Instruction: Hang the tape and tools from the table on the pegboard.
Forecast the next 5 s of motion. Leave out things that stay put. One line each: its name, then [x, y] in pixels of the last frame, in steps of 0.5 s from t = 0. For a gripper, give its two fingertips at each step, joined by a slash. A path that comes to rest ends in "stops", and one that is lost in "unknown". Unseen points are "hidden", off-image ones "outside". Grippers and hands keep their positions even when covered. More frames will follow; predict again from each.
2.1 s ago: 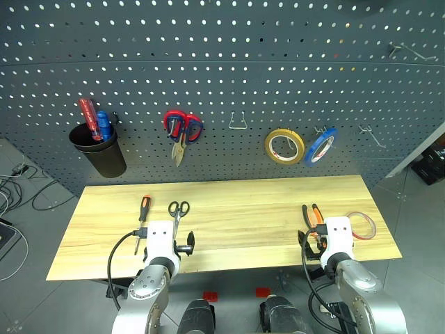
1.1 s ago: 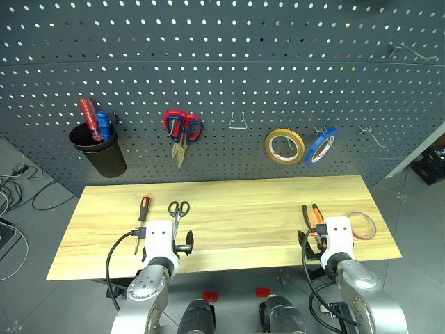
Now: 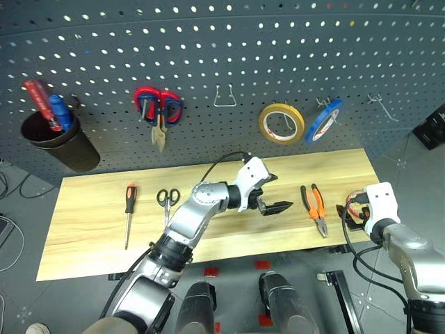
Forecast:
red tape roll: [360, 204] [363, 196] [365, 194] [368, 190] [388, 163] [404, 130] [390, 127] [366, 130] [364, 126] [363, 123] [372, 119]
orange-handled pliers: [316, 209] [318, 202] [319, 198] [320, 199] [319, 204] [319, 211] [316, 215] [316, 215] [315, 212] [314, 209] [317, 205]
small black-handled scissors: [168, 207] [165, 200] [164, 197] [165, 196] [169, 202] [175, 207] [175, 213] [175, 214] [173, 213] [170, 212] [173, 207]
black and orange screwdriver: [129, 214] [125, 206] [124, 203] [125, 203] [131, 208] [137, 212] [138, 218] [139, 219] [137, 219] [134, 219] [136, 214]
left gripper: [277, 177]/[293, 203] [304, 185]/[313, 215] [312, 178]/[320, 208] [312, 168]/[322, 199] [307, 155]/[323, 186] [305, 132]/[327, 161] [314, 127]/[337, 156] [310, 130]/[332, 158] [288, 153]/[306, 181] [265, 176]/[280, 203] [251, 190]/[264, 217]
right gripper: [337, 205]/[378, 207] [340, 195]/[379, 199] [340, 194]/[373, 198] [349, 192]/[359, 193] [364, 166]/[372, 165] [376, 134]/[383, 133] [367, 131]/[374, 130] [352, 143]/[360, 143] [331, 164]/[350, 163] [309, 184]/[340, 184] [294, 201]/[333, 198]

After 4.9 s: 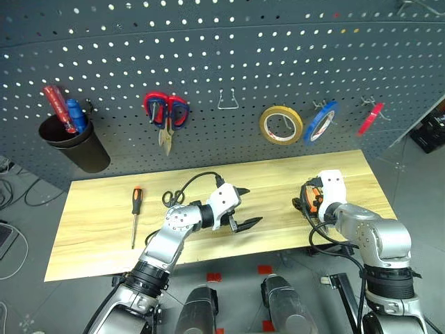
red tape roll: [371, 119] [378, 117] [385, 115] [387, 111] [390, 112] [393, 118] [394, 134] [394, 150] stops
orange-handled pliers: [317, 205] [319, 204] [321, 204] [322, 200] [322, 198] [311, 175] [282, 121] [253, 68] [257, 75] [265, 86] [268, 103]
small black-handled scissors: [172, 208] [173, 204] [173, 200] [173, 198] [174, 197] [178, 198] [186, 203] [194, 208] stops
black and orange screwdriver: [136, 214] [136, 210] [136, 206] [134, 204] [136, 202] [137, 201] hidden hidden hidden hidden hidden
left gripper: [250, 191]/[263, 218] [256, 186]/[269, 214] [264, 181]/[278, 209] [271, 178]/[285, 207] [268, 178]/[282, 207] [254, 169]/[272, 196] [227, 151]/[255, 172] [199, 132]/[238, 147] [203, 123]/[241, 136] [212, 122]/[248, 135] [212, 122]/[248, 134]
right gripper: [293, 200]/[332, 198] [300, 203]/[335, 201] [306, 205]/[338, 205] [310, 202]/[333, 201] [313, 198]/[330, 197] [300, 175]/[321, 173] [268, 122]/[294, 115] [236, 68]/[268, 57] [241, 72]/[272, 63] [251, 82]/[280, 77] [251, 90]/[286, 83]

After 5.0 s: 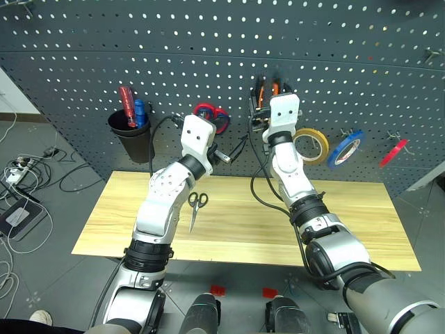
red tape roll: [394, 152] [393, 152] [391, 152] [399, 135] [413, 122] [416, 119] [416, 118] [419, 118] [407, 129] [401, 140] [398, 146]
orange-handled pliers: [268, 103] [270, 113] [264, 112] [261, 92] [263, 72] [262, 68] [261, 67] [264, 65] [263, 83] [265, 96] [266, 104]
small black-handled scissors: [196, 209] [195, 209] [195, 209] [189, 199] [184, 191] [183, 189] [181, 189] [188, 188] [190, 182] [198, 153] [201, 140]
black and orange screwdriver: hidden hidden hidden [154, 200] [147, 191] [146, 190] [145, 189] [145, 188] [151, 194] hidden hidden
left gripper: [212, 122]/[248, 134] [213, 132]/[249, 145] [207, 148]/[245, 161] [154, 187]/[197, 192] [154, 196]/[195, 199] [158, 196]/[191, 198] [165, 196]/[179, 197] [176, 197]/[183, 200] [178, 189]/[183, 192] [188, 157]/[193, 161] [191, 144]/[196, 147]
right gripper: [251, 90]/[286, 83] [253, 103]/[286, 95] [242, 143]/[270, 125] [244, 219]/[255, 186] [238, 218]/[249, 185] [239, 215]/[250, 183] [240, 212]/[251, 180] [245, 200]/[257, 170] [252, 186]/[268, 159] [255, 171]/[274, 143] [257, 164]/[277, 137]

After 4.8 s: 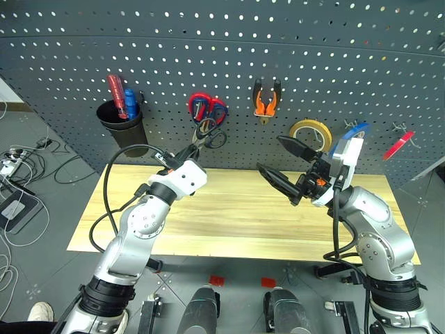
red tape roll: [399, 145] [396, 148] [393, 151] [393, 151] [392, 149] [402, 139] [413, 125] [415, 117] [412, 122] [407, 131] [403, 140]
orange-handled pliers: [266, 102] [266, 106] [265, 109] [265, 110] [264, 108] [266, 95] [266, 75] [262, 65] [263, 72] [265, 83] [268, 94]
small black-handled scissors: [202, 141] [198, 137] [194, 134] [197, 136] [199, 133] [191, 119] [180, 107] [179, 96] [184, 101] [190, 110] [196, 119]
black and orange screwdriver: hidden hidden hidden hidden [159, 208] [157, 199] [150, 191] [145, 188] [148, 172] [152, 153] [157, 134]
left gripper: [193, 145]/[198, 148] [188, 142]/[193, 146] [183, 140]/[188, 143] [179, 143]/[191, 153] [152, 172]/[182, 181] [106, 187]/[151, 191] [110, 179]/[154, 180] [123, 174]/[158, 175] [134, 159]/[160, 161] [146, 142]/[163, 143] [157, 124]/[165, 126]
right gripper: [257, 164]/[277, 136] [257, 165]/[277, 138] [257, 166]/[277, 141] [257, 166]/[278, 141] [254, 176]/[273, 148] [237, 189]/[253, 157] [229, 189]/[244, 157] [230, 187]/[246, 157] [233, 180]/[250, 152] [236, 173]/[256, 145] [240, 165]/[261, 138]

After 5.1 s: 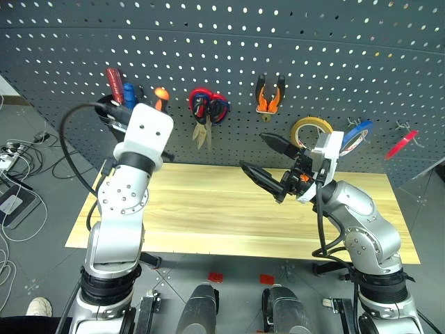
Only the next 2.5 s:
red tape roll: [401, 144] [396, 148] [391, 153] [388, 153] stops
orange-handled pliers: [269, 99] [267, 105] [265, 111] stops
small black-handled scissors: [200, 119] [201, 127] [203, 135] [197, 134] stops
black and orange screwdriver: [154, 120] [143, 97] [131, 74] [123, 103] hidden [124, 111]
left gripper: [154, 109]/[163, 111] [141, 86]/[151, 87] [128, 62]/[138, 63] [118, 91]/[129, 92] [102, 93]/[147, 93] [152, 121]/[196, 127]
right gripper: [239, 161]/[259, 134] [235, 153]/[257, 126] [231, 144]/[255, 118] [232, 144]/[257, 118] [236, 146]/[261, 122] [269, 170]/[293, 149]

